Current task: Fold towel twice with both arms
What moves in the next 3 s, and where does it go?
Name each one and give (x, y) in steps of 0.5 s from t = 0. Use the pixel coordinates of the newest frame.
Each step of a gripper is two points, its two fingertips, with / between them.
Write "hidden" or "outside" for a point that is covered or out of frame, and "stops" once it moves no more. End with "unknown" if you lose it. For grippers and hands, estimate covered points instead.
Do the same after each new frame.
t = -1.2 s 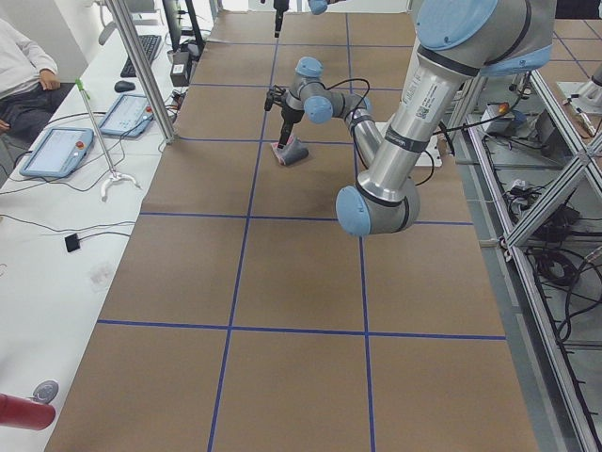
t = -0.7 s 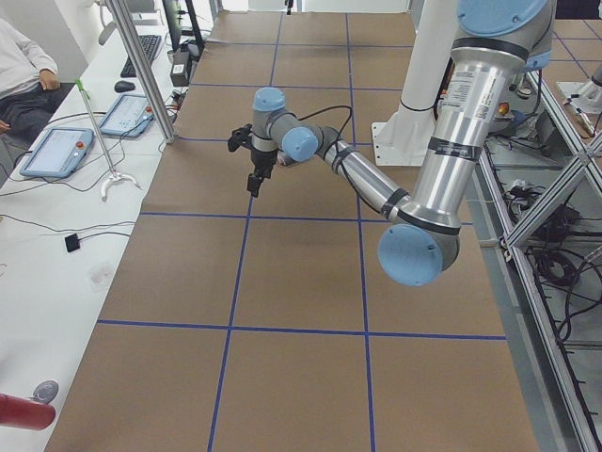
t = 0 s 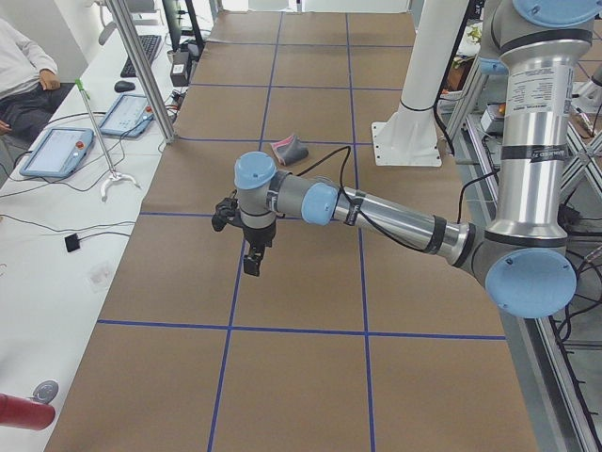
robot's left gripper: (255, 272)/(268, 246) (276, 306)/(284, 274) (295, 330)/(301, 295) (297, 335)/(301, 300) stops

